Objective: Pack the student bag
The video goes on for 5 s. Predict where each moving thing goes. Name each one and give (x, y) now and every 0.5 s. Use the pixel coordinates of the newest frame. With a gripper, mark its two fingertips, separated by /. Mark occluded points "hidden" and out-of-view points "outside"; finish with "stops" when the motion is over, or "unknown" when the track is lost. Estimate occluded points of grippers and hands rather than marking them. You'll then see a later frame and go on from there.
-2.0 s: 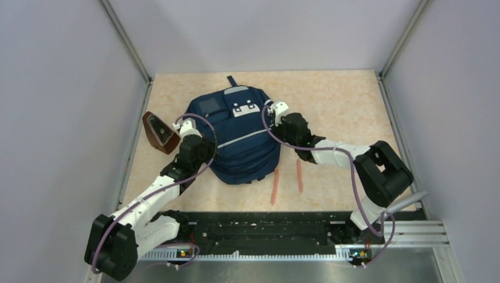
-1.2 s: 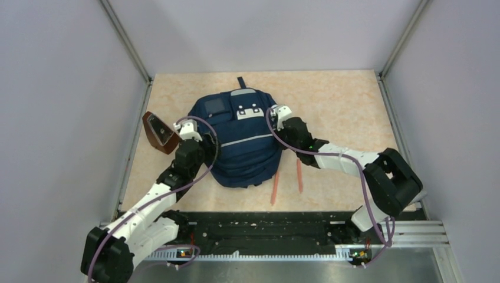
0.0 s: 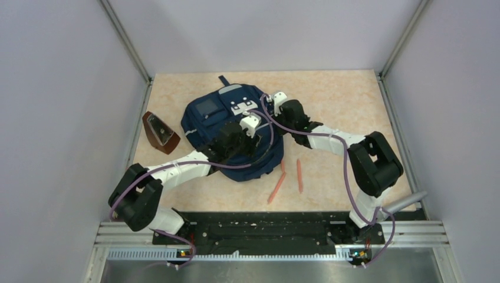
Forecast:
navy blue backpack: (234, 131) (234, 131) (236, 129) (237, 128) (237, 128) (237, 128) (237, 128) (240, 125) stops
robot's left gripper: (246, 136)/(257, 144) (253, 140)/(253, 140) (255, 137)/(255, 137) (260, 134)/(260, 134) (237, 135)/(250, 141) (232, 146)/(243, 152) (244, 149)/(244, 149) (255, 143)/(255, 143) (249, 137)/(254, 139) (220, 131)/(233, 129) (222, 133)/(235, 131)
robot's right gripper: (276, 124)/(276, 123) (277, 124)/(278, 123) (280, 128)/(280, 127) (270, 133)/(271, 133) (272, 134)/(272, 134) (272, 134)/(273, 134) (273, 133)/(274, 133) (270, 135)/(270, 135) (261, 143)/(262, 143) stops

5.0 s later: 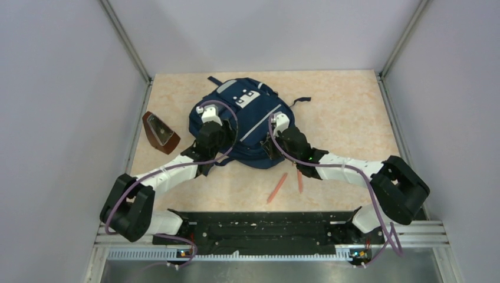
robot's left gripper: (222, 133)/(235, 131) (231, 131)/(231, 131) (231, 131)/(231, 131) (227, 129)/(227, 129) (222, 134)/(230, 132) (227, 149)/(240, 150) (233, 154)/(241, 155) (236, 153)/(236, 153) (230, 150)/(230, 150) (221, 142)/(221, 142) (210, 141)/(220, 140)
robot's right gripper: (262, 146)/(263, 145) (256, 150)/(257, 150) (246, 154)/(246, 154) (236, 153)/(237, 152) (232, 154)/(239, 148) (271, 147)/(284, 141) (286, 150)/(301, 147) (287, 153)/(301, 151) (290, 158)/(303, 157) (298, 165)/(306, 165) (297, 174)/(304, 173)

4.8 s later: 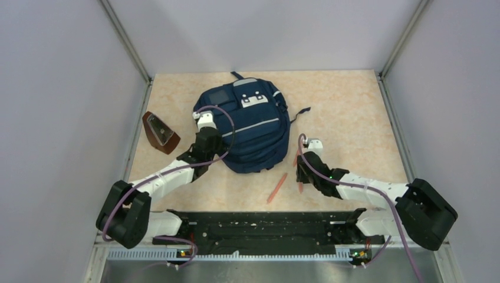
navy blue backpack: (243, 125) (243, 125) (243, 125) (243, 125) (242, 124) (242, 124) (241, 124) (240, 125) (238, 127) (238, 127) (232, 127)
orange pen: (300, 176) (300, 176) (300, 177) (301, 178) (301, 178) (301, 178) (296, 168) (272, 153) (258, 147) (254, 137) (252, 129)
robot's left gripper: (217, 140)/(219, 139) (215, 127)/(229, 129) (236, 135)/(247, 143) (237, 134)/(252, 146) (233, 127)/(245, 134) (238, 126)/(238, 126) (240, 124)/(240, 124) (241, 130)/(241, 130) (239, 133)/(239, 133) stops
robot's right gripper: (297, 172)/(305, 171) (297, 173)/(300, 172) (299, 174)/(300, 174) (300, 174)/(301, 174) (300, 174)/(301, 174) (300, 174)/(301, 174) (296, 166)/(297, 165) (271, 150)/(272, 150) (256, 140)/(256, 140) (257, 127)/(257, 127) (255, 117)/(256, 117)

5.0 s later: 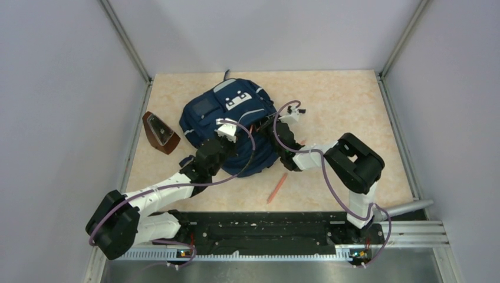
orange pen: (252, 128) (243, 130) hidden hidden hidden hidden hidden hidden (241, 133) stops
orange pen: (277, 188) (277, 188) (277, 188) (277, 188) (276, 188) (276, 188) (276, 188) (279, 188) (282, 170) (264, 149) (256, 137)
robot's right gripper: (255, 116)/(256, 117) (253, 113)/(259, 116) (266, 122)/(274, 124) (286, 146)/(295, 148) (280, 181)/(289, 181) (270, 179)/(279, 179) (273, 180)/(278, 180) (277, 181)/(278, 181) (281, 163)/(282, 163) (263, 142)/(264, 142) (255, 126)/(256, 127)

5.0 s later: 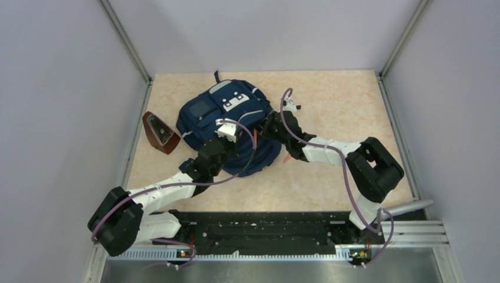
orange pen: (255, 136) (249, 129) (247, 126) (244, 127) (241, 131) stops
robot's right gripper: (255, 126)/(256, 126) (251, 118)/(252, 119) (249, 113)/(249, 114) (245, 111)/(246, 112) (242, 111)/(248, 114) (253, 122)/(261, 123) (282, 138)/(293, 139) (290, 147)/(303, 149) (290, 147)/(301, 148) (297, 150)/(299, 150) (297, 149)/(302, 149)

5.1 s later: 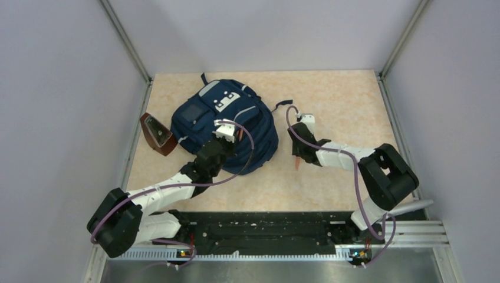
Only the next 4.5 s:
orange pen: (298, 153) (298, 154) (290, 153) (266, 150) (254, 146) (255, 137) (252, 132) (247, 129) (244, 127) hidden
robot's right gripper: (296, 148)/(302, 148) (297, 149)/(299, 149) (290, 146)/(291, 146) (262, 143)/(263, 143) (252, 140)/(253, 140) (257, 130)/(257, 130) (248, 134)/(248, 134) (240, 124)/(241, 124) (235, 119)/(236, 119) (237, 117)/(242, 119)

